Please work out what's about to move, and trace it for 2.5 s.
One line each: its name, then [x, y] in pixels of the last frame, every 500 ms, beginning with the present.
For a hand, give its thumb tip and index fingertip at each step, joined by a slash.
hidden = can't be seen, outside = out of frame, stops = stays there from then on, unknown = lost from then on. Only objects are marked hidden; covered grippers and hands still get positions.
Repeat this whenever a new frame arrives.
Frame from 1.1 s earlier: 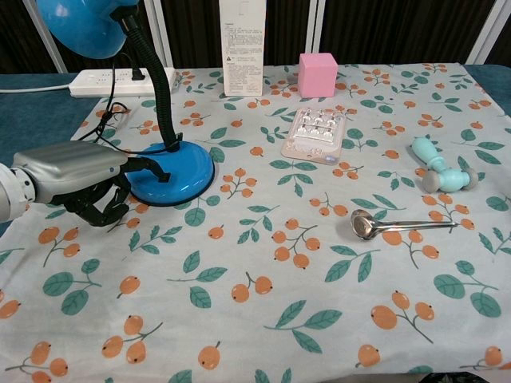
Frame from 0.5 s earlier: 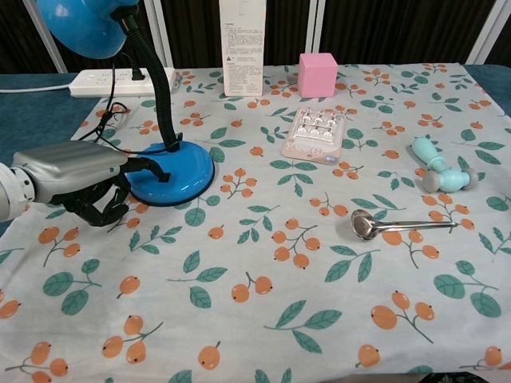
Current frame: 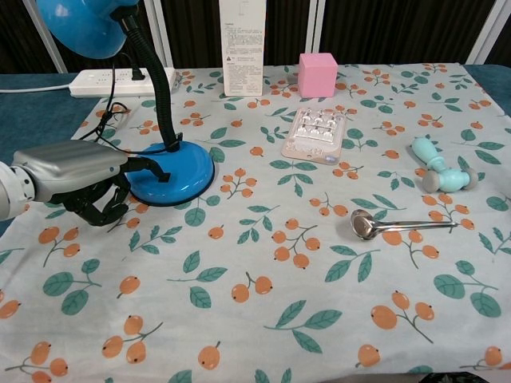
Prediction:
left robot hand: [127, 207]/[165, 178] [127, 207]/[165, 178] [128, 205]/[165, 173] [129, 200]/[165, 164] [68, 155]/[111, 81] outside

